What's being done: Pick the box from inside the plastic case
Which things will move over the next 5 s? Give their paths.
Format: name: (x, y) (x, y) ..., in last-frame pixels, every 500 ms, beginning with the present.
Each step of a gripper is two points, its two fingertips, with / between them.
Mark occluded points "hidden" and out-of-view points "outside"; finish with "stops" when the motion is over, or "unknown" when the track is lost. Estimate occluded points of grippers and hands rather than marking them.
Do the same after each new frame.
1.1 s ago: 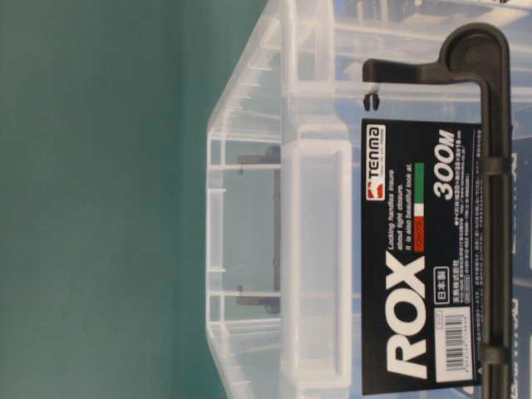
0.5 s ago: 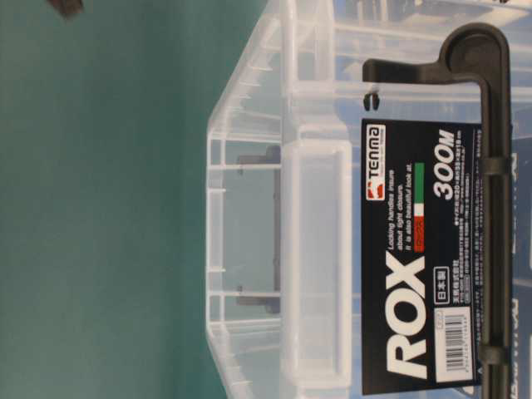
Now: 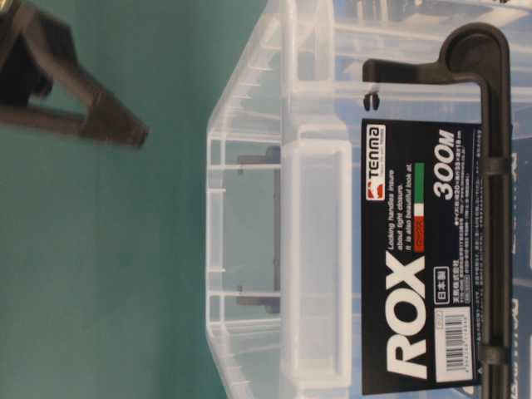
small box with white label: hidden hidden hidden hidden hidden hidden hidden (389, 309) (63, 213) hidden hidden
black robot gripper: (148, 130)/(140, 148) (224, 194)/(217, 212) (300, 259)/(294, 277) (363, 302)/(356, 319) (404, 314)/(394, 329) (397, 309)/(392, 323) (391, 303)/(391, 317) (384, 298)/(389, 311) (62, 204)/(63, 214) outside outside

